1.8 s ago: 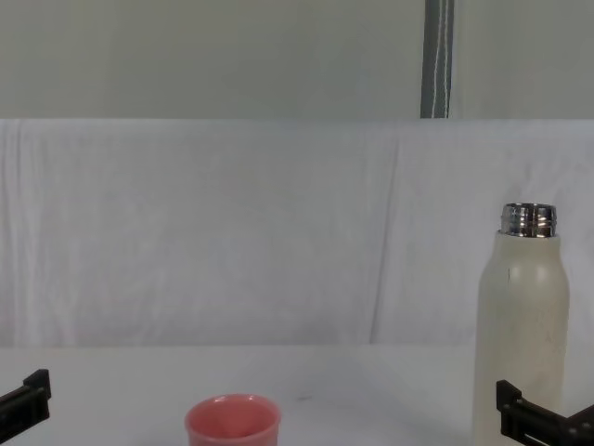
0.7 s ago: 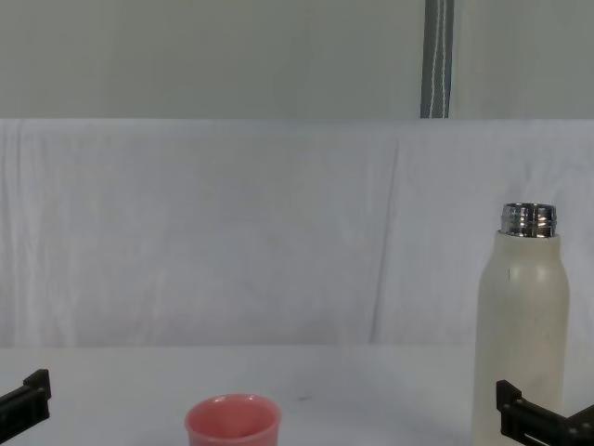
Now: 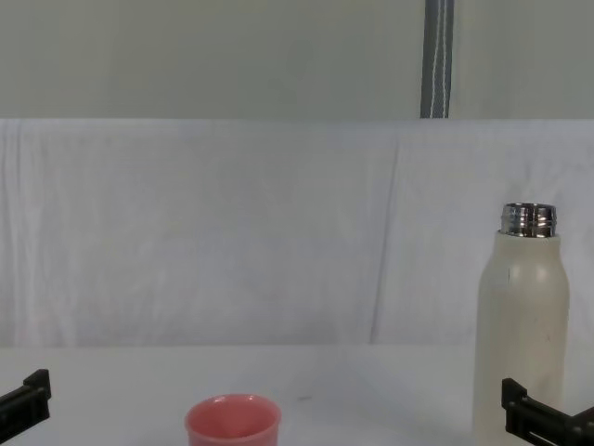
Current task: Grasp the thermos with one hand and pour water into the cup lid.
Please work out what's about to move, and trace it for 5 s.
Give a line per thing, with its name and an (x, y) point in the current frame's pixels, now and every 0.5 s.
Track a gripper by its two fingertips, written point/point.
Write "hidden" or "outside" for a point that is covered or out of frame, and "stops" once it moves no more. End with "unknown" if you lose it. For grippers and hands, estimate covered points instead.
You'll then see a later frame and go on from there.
cream thermos bottle: (521, 348) (521, 348) (521, 348) (521, 348) (522, 348) (520, 348) (516, 347) (516, 347) (506, 339) (488, 325) (464, 286)
robot's right gripper: (505, 379)/outside (512, 376)/outside (508, 384)/outside (491, 369)/(575, 362) (488, 355)/(569, 352) (483, 341)/(562, 341) (470, 337)/(548, 335) (466, 334)/(544, 332) (469, 334)/(542, 332) (443, 315)/(515, 305) (413, 282)/(480, 257)

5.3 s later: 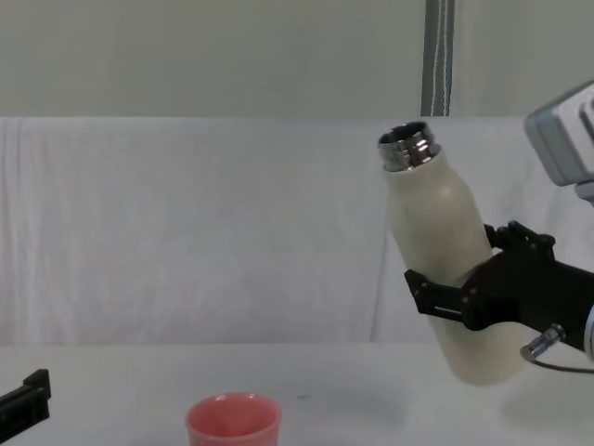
cream thermos bottle: (449, 263) (434, 273) (420, 283) (393, 300) (379, 319) (374, 339) (369, 340) (366, 337) stops
robot's right gripper: (407, 270)/(470, 228) (406, 283)/(457, 219) (398, 314)/(438, 239) (376, 337)/(405, 254) (366, 361)/(386, 275) (359, 379)/(376, 293) (354, 379)/(368, 293) (351, 378)/(363, 292) (353, 375)/(364, 289) stops

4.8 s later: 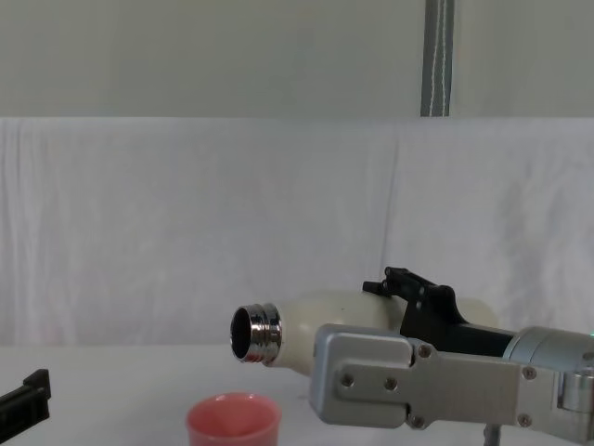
cream thermos bottle: (367, 333) (360, 338) (361, 334) (363, 328) (365, 320) (367, 308) (364, 308) (361, 305) (362, 304) (363, 304) (367, 304)
robot's right gripper: (354, 374)/(365, 288) (350, 377)/(359, 291) (351, 384)/(352, 298) (351, 374)/(355, 288) (356, 358)/(359, 274) (358, 348)/(362, 263) (357, 349)/(359, 265) (354, 345)/(355, 260) (354, 344)/(355, 259) (355, 345)/(357, 260) (359, 345)/(360, 259)

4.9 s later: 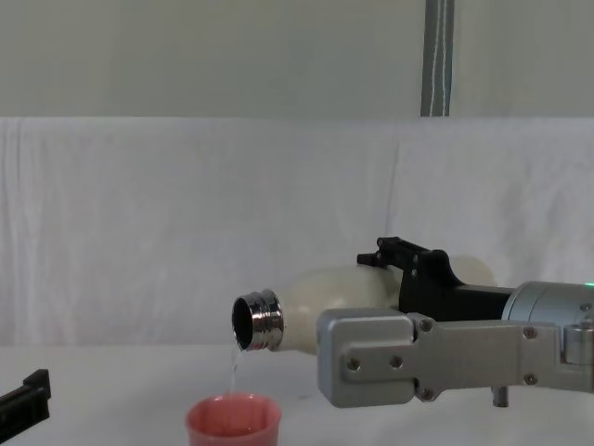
cream thermos bottle: (367, 304) (368, 305) (368, 306) (367, 309) (369, 306) (376, 296) (403, 277) (451, 261) (504, 267) (533, 284) (538, 301)
robot's right gripper: (359, 345)/(360, 260) (361, 345)/(361, 260) (361, 345)/(361, 260) (360, 348)/(361, 263) (355, 349)/(365, 264) (353, 333)/(382, 251) (367, 299)/(414, 227) (409, 282)/(467, 222) (458, 282)/(525, 234) (487, 289)/(559, 255) (493, 301)/(567, 275)

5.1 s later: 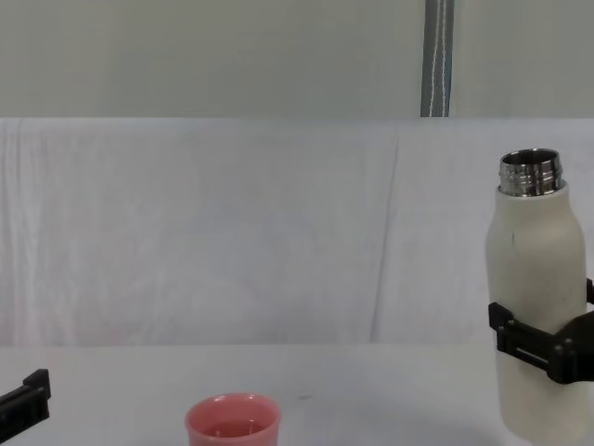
cream thermos bottle: (538, 305) (525, 320) (518, 336) (519, 347) stops
robot's right gripper: (491, 302)/(564, 277) (476, 312)/(549, 294) (472, 326)/(544, 313) (473, 341)/(544, 329) (476, 341)/(547, 331) (474, 342)/(545, 332) (473, 343)/(548, 332) (473, 339)/(548, 329) (476, 343)/(551, 332) (481, 346)/(557, 335) (489, 357)/(566, 345)

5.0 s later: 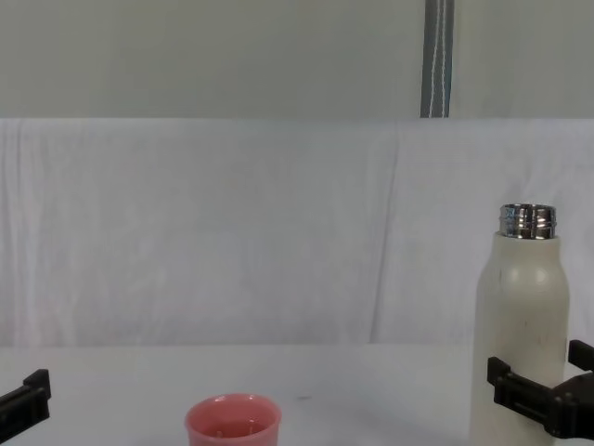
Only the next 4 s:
robot's right gripper: (489, 357)/(566, 345) (500, 377)/(581, 364) (486, 403)/(569, 388) (455, 436)/(539, 417) (433, 444)/(516, 424) stops

